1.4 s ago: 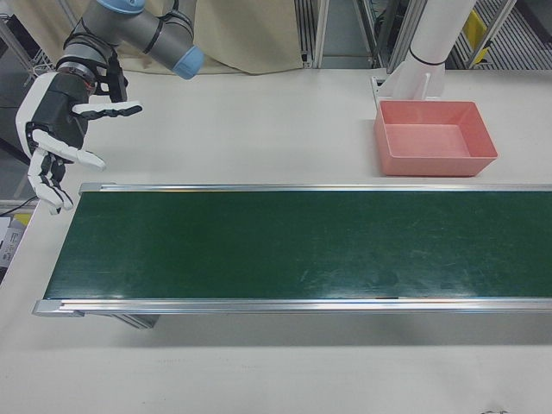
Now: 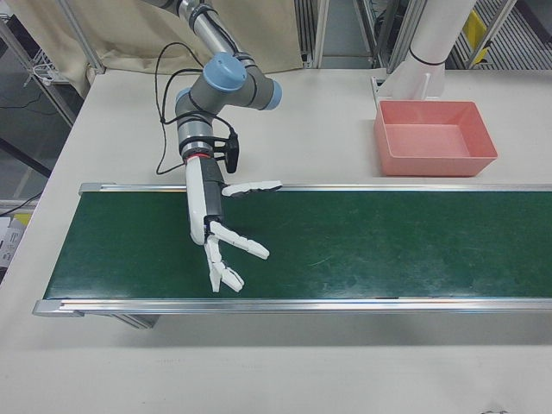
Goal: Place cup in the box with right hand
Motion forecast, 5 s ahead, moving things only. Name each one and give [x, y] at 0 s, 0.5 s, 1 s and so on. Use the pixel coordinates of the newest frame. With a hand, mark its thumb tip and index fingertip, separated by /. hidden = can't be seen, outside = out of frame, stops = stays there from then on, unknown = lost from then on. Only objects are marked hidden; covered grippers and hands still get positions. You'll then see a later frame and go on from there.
blue plastic cup: hidden hidden hidden hidden [541, 238] [501, 235] [457, 233] [405, 233] [354, 233] [314, 231] [328, 197]
white five-fingered robot hand: [280, 185]/[267, 254] [304, 186]/[295, 262] [312, 193]/[305, 268] [318, 200]/[311, 274] [323, 207]/[317, 278] [329, 210]/[324, 273] [333, 211]/[329, 270] [333, 209]/[329, 269] [333, 208]/[329, 268] [328, 207]/[323, 264] [349, 173]/[351, 225]

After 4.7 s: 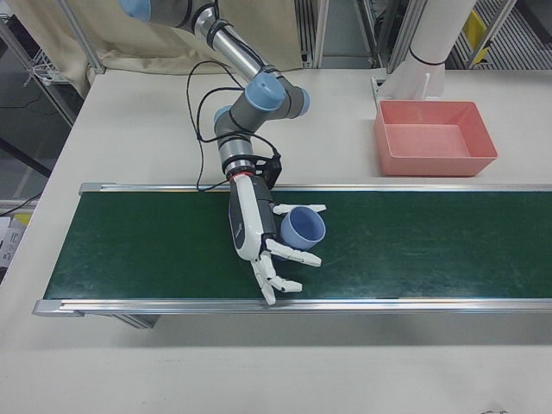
blue plastic cup: [300, 230] [344, 179] [387, 127] [425, 86] [440, 92] [439, 106] [426, 126] [412, 147] [405, 152] [399, 152] [399, 152]
white five-fingered robot hand: [325, 207]/[320, 262] [362, 154]/[369, 204] [399, 102]/[417, 146] [432, 61]/[458, 100] [445, 70]/[468, 104] [451, 67]/[474, 101] [451, 55]/[477, 93] [450, 44]/[480, 84] [407, 74]/[427, 118] [344, 113]/[349, 161] [234, 107]/[220, 155]

